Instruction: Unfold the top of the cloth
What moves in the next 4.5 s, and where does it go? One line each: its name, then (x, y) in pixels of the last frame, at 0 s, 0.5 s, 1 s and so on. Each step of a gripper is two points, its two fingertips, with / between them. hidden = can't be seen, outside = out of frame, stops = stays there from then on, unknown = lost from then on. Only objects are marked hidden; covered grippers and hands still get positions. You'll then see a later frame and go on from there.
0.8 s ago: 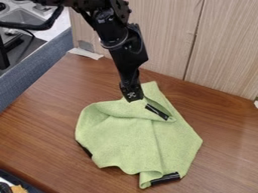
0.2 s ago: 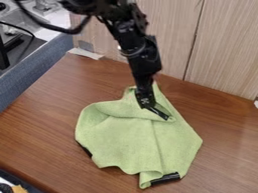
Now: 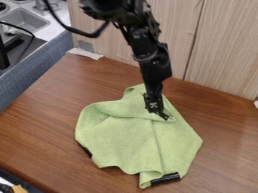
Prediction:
green cloth: (139, 135) (139, 135) (139, 136) (140, 139) (140, 140) (137, 136) (130, 133) (124, 134) (125, 136) (125, 136)
black robot gripper: (156, 112)/(158, 94) (156, 124)/(158, 105) (156, 128)/(157, 113) (156, 123)/(157, 119) (154, 111)/(155, 107) (129, 92)/(130, 89) (94, 82)/(95, 79) (75, 93)/(77, 90) (75, 100)/(77, 97) (78, 101)/(83, 91)

